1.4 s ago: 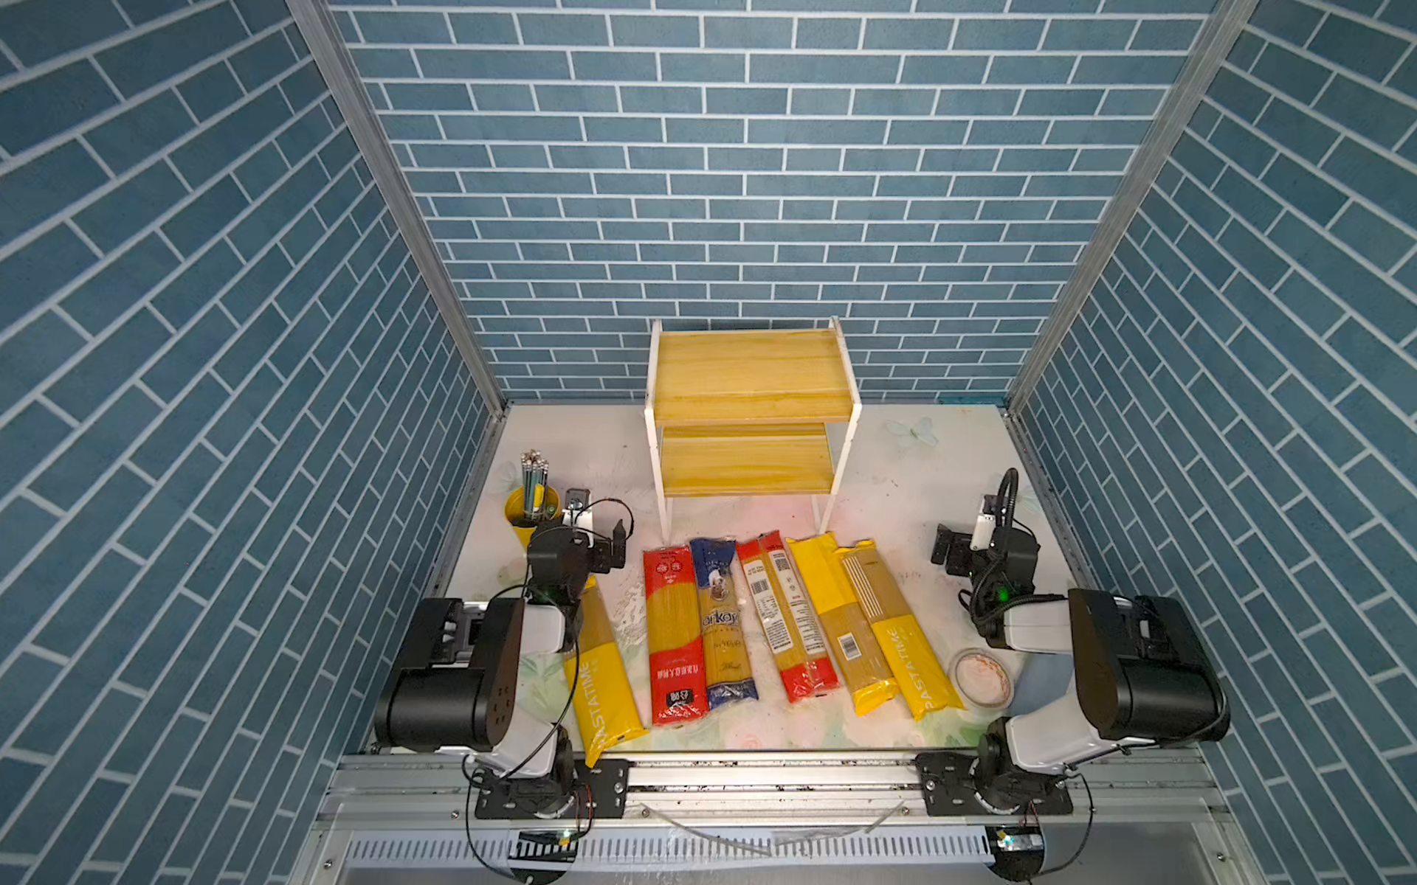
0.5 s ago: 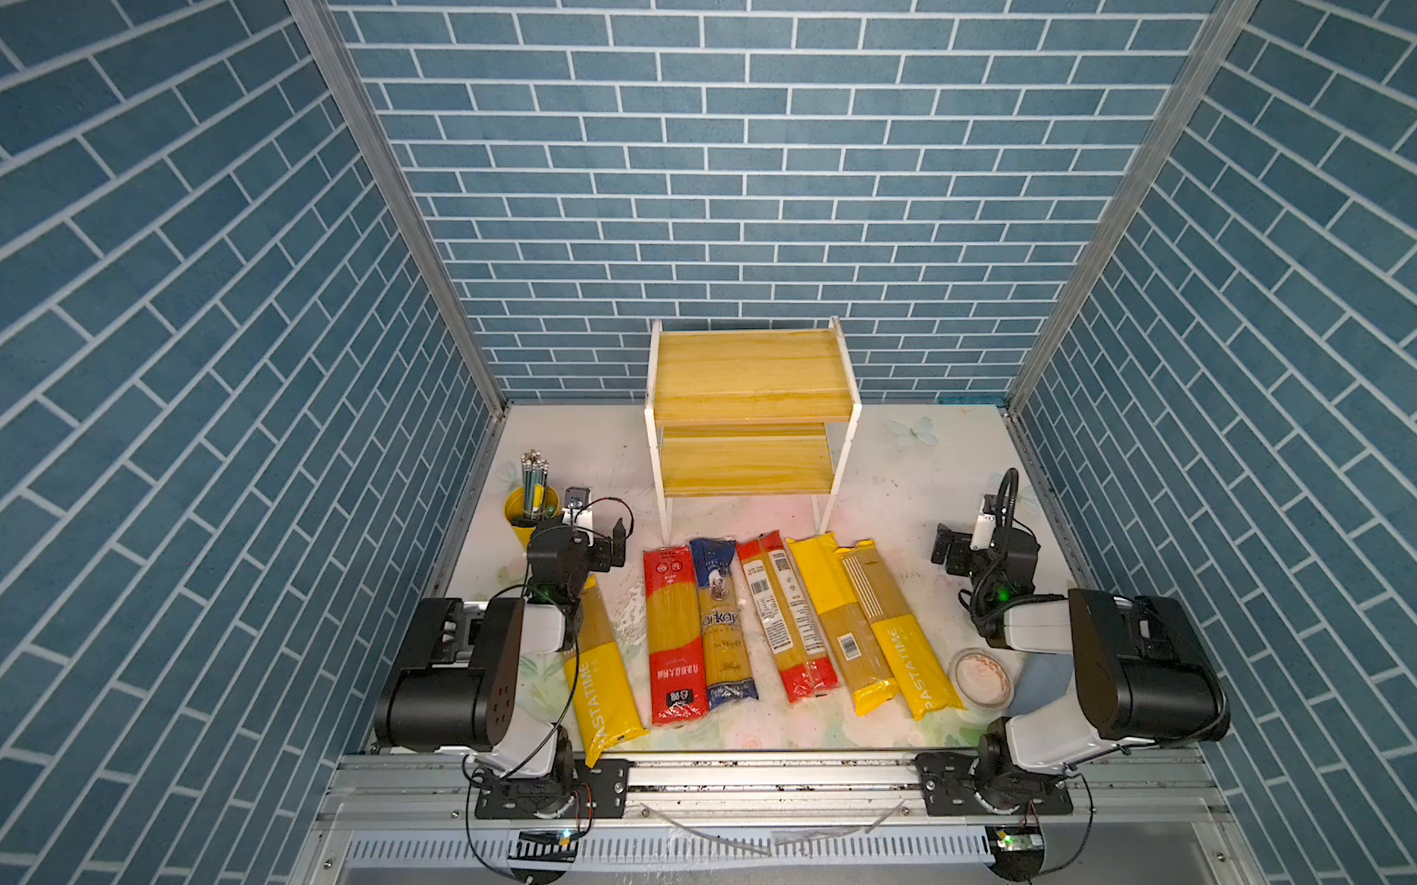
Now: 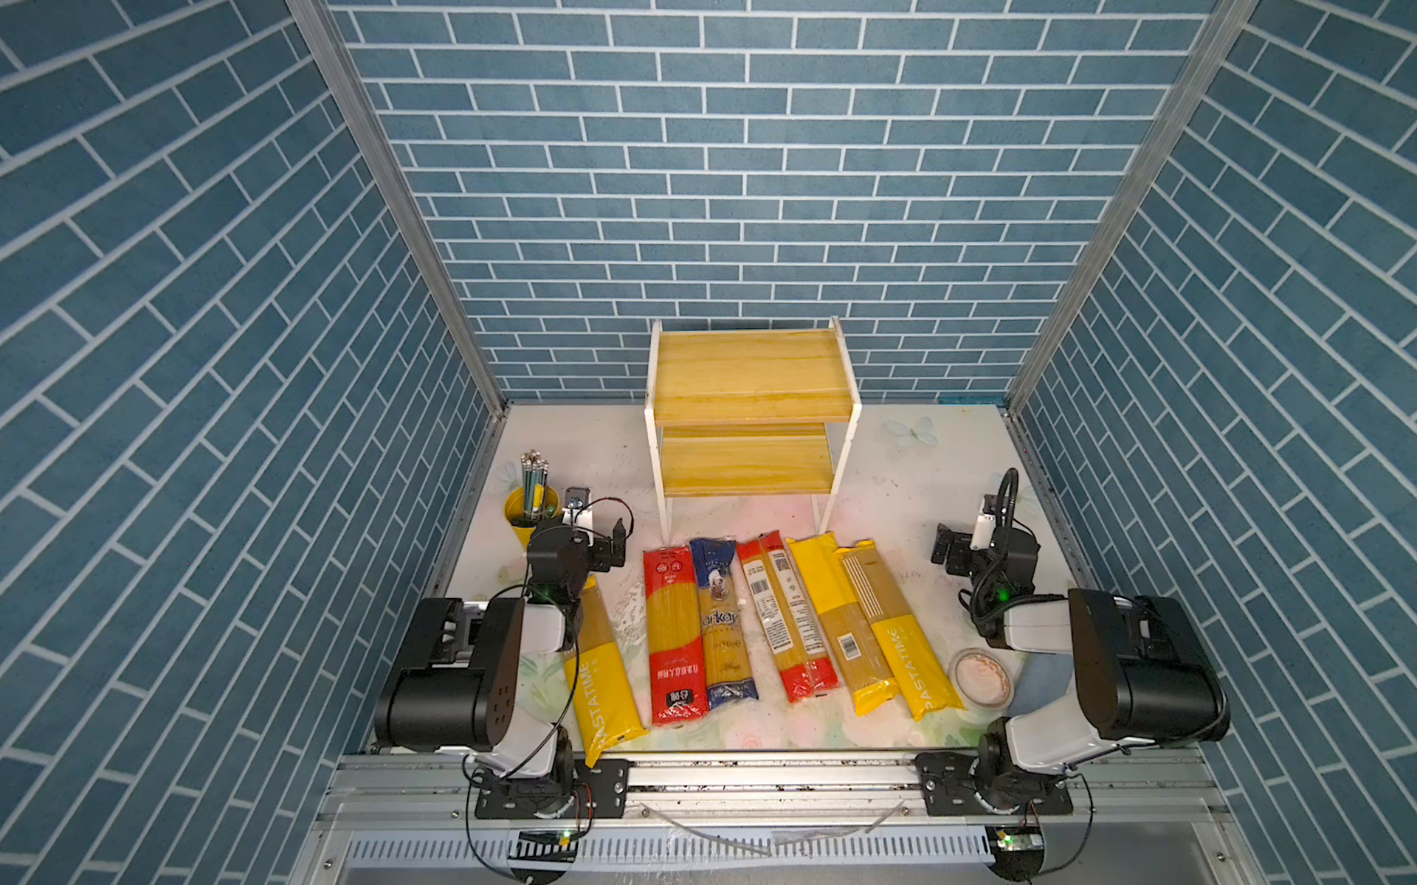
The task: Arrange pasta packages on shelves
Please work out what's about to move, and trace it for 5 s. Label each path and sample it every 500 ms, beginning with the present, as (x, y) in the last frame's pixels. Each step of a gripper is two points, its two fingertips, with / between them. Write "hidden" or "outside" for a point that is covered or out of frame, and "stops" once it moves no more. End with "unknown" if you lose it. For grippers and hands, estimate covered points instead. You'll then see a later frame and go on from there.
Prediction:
robot's left gripper: (567, 516)/(619, 521) (551, 519)/(606, 519) (525, 519)/(584, 507) (522, 532)/(576, 501) (564, 546)/(607, 525) (608, 558)/(654, 552) (644, 557)/(689, 560) (667, 552)/(711, 557) (673, 549)/(717, 553) (684, 552)/(726, 558) (690, 552)/(733, 558)
robot's right gripper: (940, 528)/(993, 535) (945, 517)/(998, 525) (967, 493)/(1024, 511) (931, 526)/(965, 544) (887, 579)/(925, 590) (872, 602)/(906, 614) (870, 592)/(903, 607) (856, 618)/(898, 626) (875, 612)/(910, 617) (884, 600)/(918, 616) (881, 609)/(893, 615)

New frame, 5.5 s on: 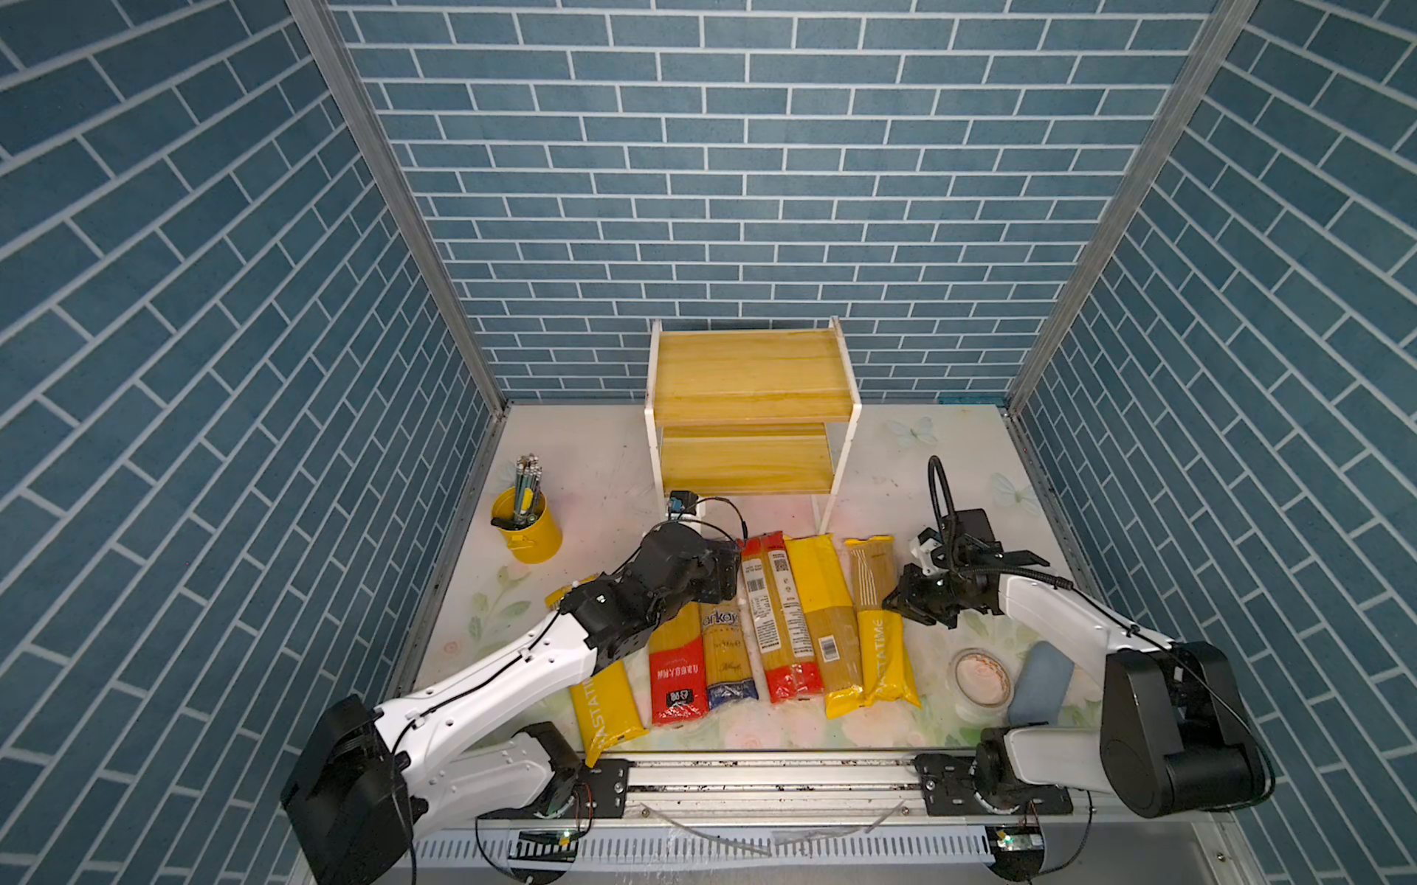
yellow spaghetti package: (879, 617) (872, 610) (834, 600) (800, 591) (789, 584) (783, 575) (775, 562) (769, 544) (763, 520) (748, 480) (726, 419)
robot's left gripper: (698, 552)/(740, 555) (702, 560)/(743, 562) (728, 562)/(772, 564) (745, 563)/(788, 554) (765, 546)/(799, 535) (779, 525)/(791, 520) (771, 515)/(781, 512) (771, 491)/(779, 488) (764, 466)/(771, 462) (721, 422)/(740, 410) (647, 423)/(678, 410)
robot's right gripper: (883, 606)/(888, 608) (879, 599)/(882, 601) (837, 583)/(839, 585) (798, 572)/(800, 573) (787, 570)/(789, 571) (785, 562)/(786, 564) (786, 549)/(796, 554) (781, 548)/(791, 550) (766, 530)/(768, 532) (755, 492)/(755, 494) (731, 409)/(734, 413)

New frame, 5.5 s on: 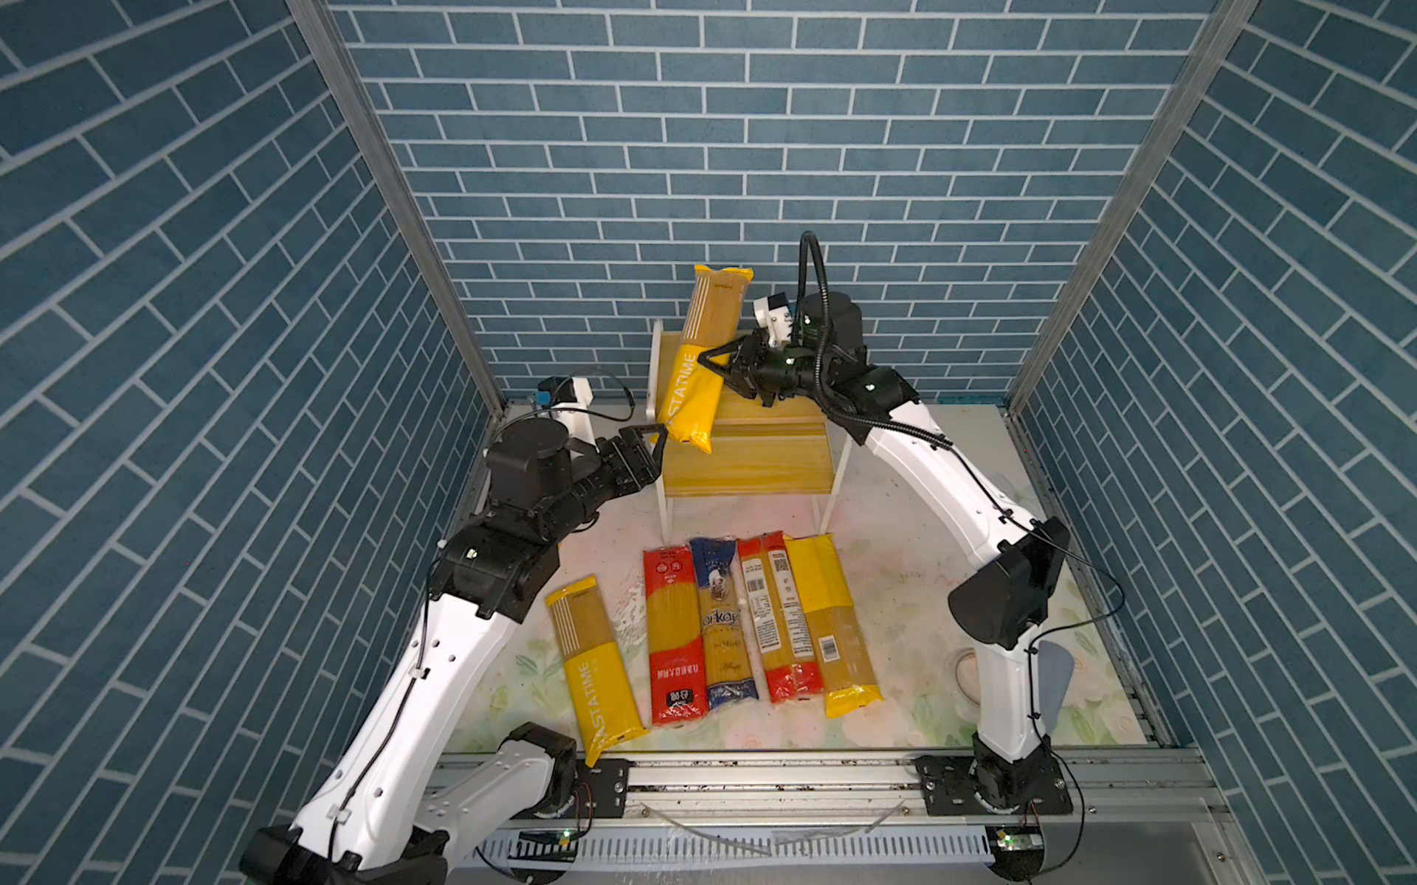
robot's left gripper: (628, 441)/(663, 428) (627, 445)/(662, 433) (634, 438)/(669, 426) (639, 436)/(674, 424) (641, 434)/(675, 422) (653, 437)/(687, 427) (691, 458)/(732, 462) (742, 553)/(783, 570) (747, 586)/(786, 598) (757, 605)/(795, 615) (762, 607)/(799, 616)
robot's right gripper: (700, 358)/(703, 363) (700, 364)/(704, 369) (706, 370)/(711, 376) (701, 371)/(711, 381) (720, 357)/(732, 365) (679, 376)/(689, 383) (756, 383)/(767, 390) (829, 535)/(842, 538) (845, 619)/(869, 626) (844, 635)/(874, 642) (835, 632)/(841, 634)

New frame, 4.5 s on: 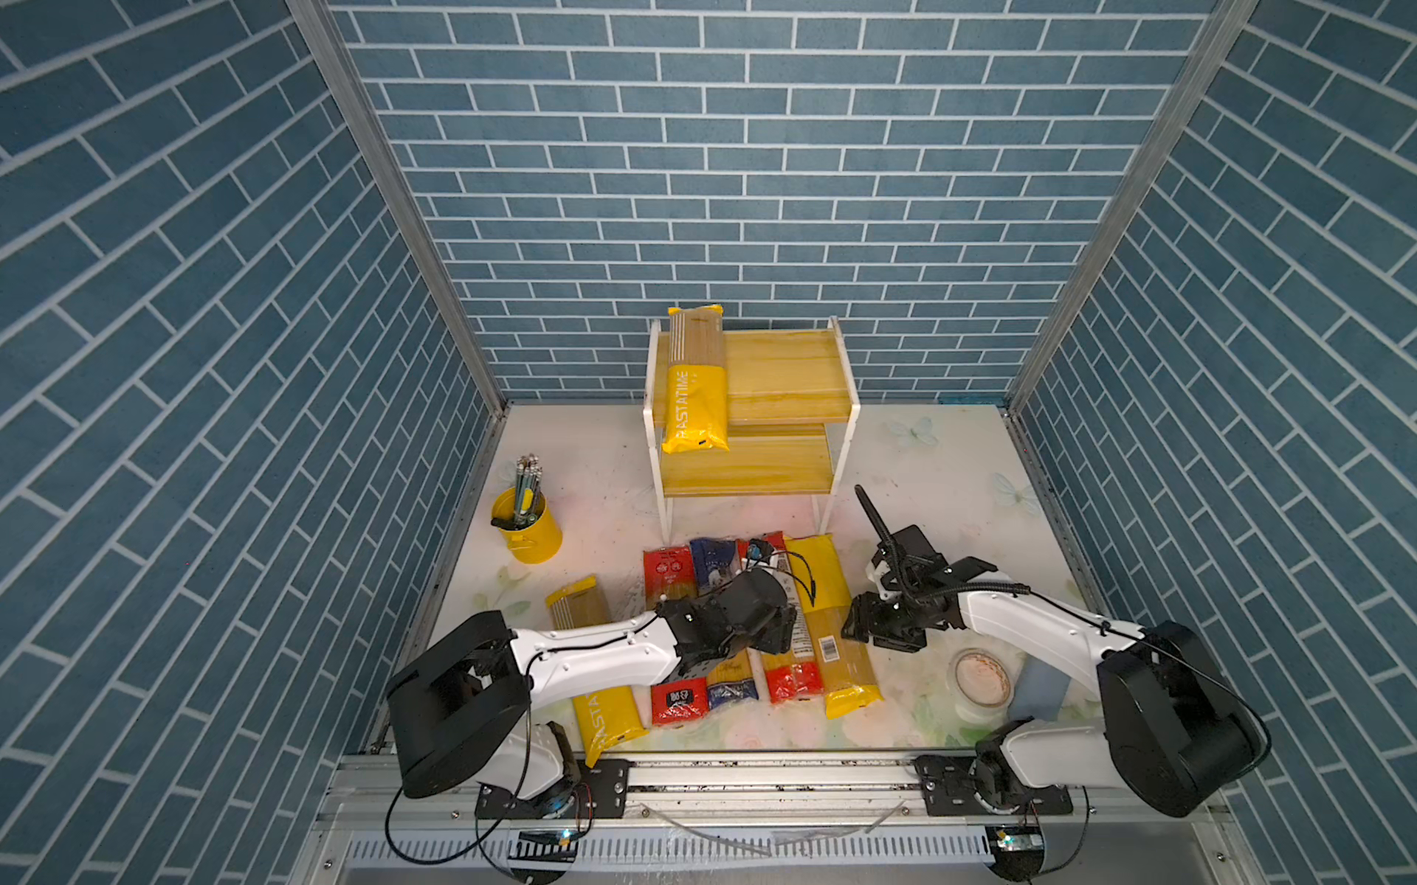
yellow spaghetti package with barcode: (830, 624) (826, 619) (835, 622) (827, 616) (814, 588) (805, 561) (775, 561) (762, 564) (758, 565) (753, 569) (758, 558)
robot's left gripper: (757, 605)/(795, 615) (762, 607)/(799, 616) (755, 591)/(797, 604) (747, 587)/(790, 590) (746, 575)/(784, 564) (764, 568)/(797, 550) (729, 556)/(754, 528) (730, 539)/(749, 514) (740, 530)/(747, 521) (736, 529)/(744, 522) (748, 505)/(755, 504)
robot's right gripper: (844, 635)/(874, 642) (835, 632)/(841, 634) (840, 627)/(843, 629) (832, 629)/(836, 629) (828, 605)/(832, 602) (816, 580)/(819, 577) (775, 582)/(777, 579) (766, 578)/(769, 575) (759, 588)/(761, 586) (778, 593)/(802, 567) (785, 581)/(803, 570)

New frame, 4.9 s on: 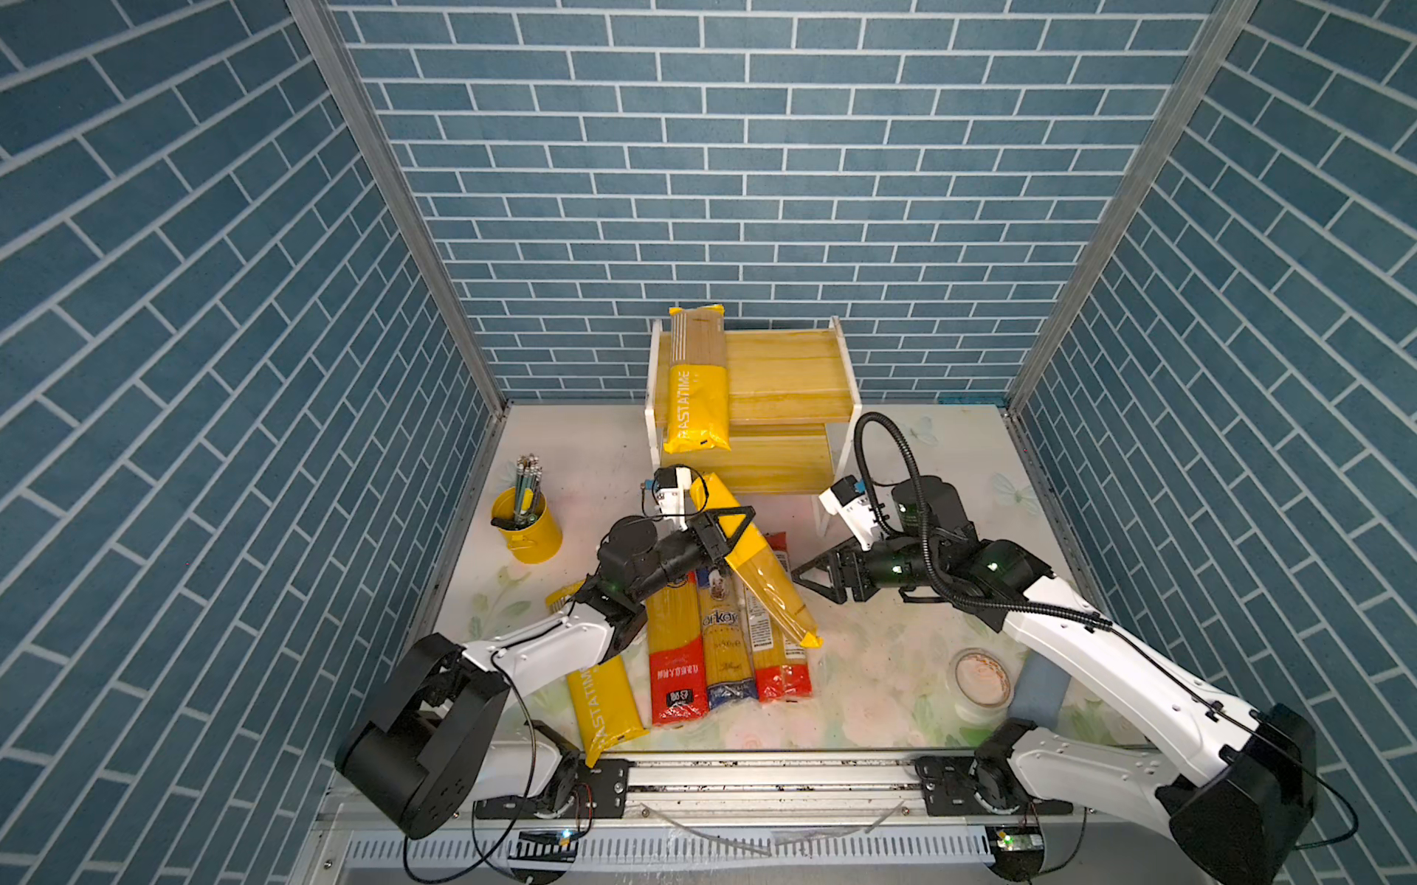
yellow spaghetti package with barcode: (755, 560) (766, 554) (780, 553) (790, 562) (784, 565) (778, 559) (771, 561) (768, 568) (782, 557) (794, 539) (805, 514)
robot's left gripper: (745, 513)/(752, 509) (765, 497)/(771, 496) (752, 497)/(769, 492) (741, 521)/(762, 508) (752, 513)/(778, 502) (756, 504)/(770, 499) (754, 505)/(761, 502) (759, 508)/(765, 505) (780, 495)/(786, 493) (773, 497)/(786, 489) (743, 522)/(761, 516)
robot's right gripper: (793, 576)/(813, 564) (777, 587)/(793, 578) (785, 587)/(791, 582) (804, 604)/(813, 598) (797, 595)/(806, 587) (793, 591)/(803, 583) (791, 580)/(810, 567) (803, 568)/(823, 560) (785, 569)/(800, 565) (796, 567)/(798, 566) (810, 524)/(813, 524)

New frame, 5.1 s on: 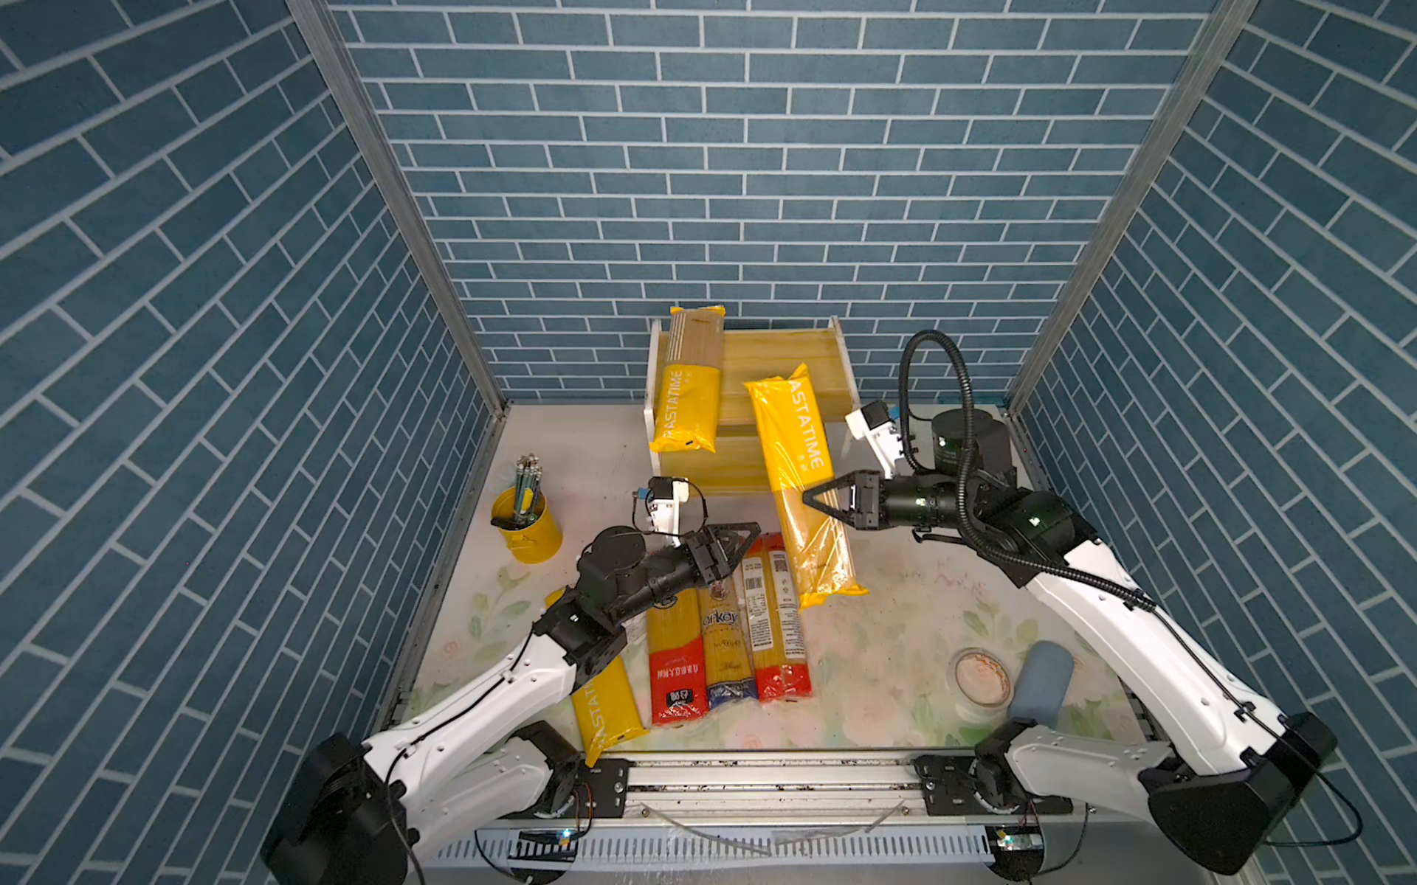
yellow spaghetti package with barcode: (801, 485) (785, 371) (769, 336) (751, 354) (751, 362) stops
robot's left gripper: (738, 534)/(758, 528) (716, 543)/(739, 538) (718, 546)/(742, 542) (717, 545)/(741, 541) (717, 546)/(741, 542) (717, 545)/(742, 542) (717, 547)/(747, 546) (720, 555)/(754, 556) (720, 561)/(755, 563) (706, 582)/(743, 585) (701, 597)/(740, 600)
robot's right gripper: (807, 495)/(810, 495) (784, 367)/(788, 370) (764, 338)/(767, 343) (750, 357)/(752, 362) (761, 358)/(768, 368) (769, 353)/(781, 363) (773, 356)/(787, 363) (796, 386)/(809, 391) (844, 451)/(855, 454) (849, 581)/(861, 585) (806, 638)/(825, 640)

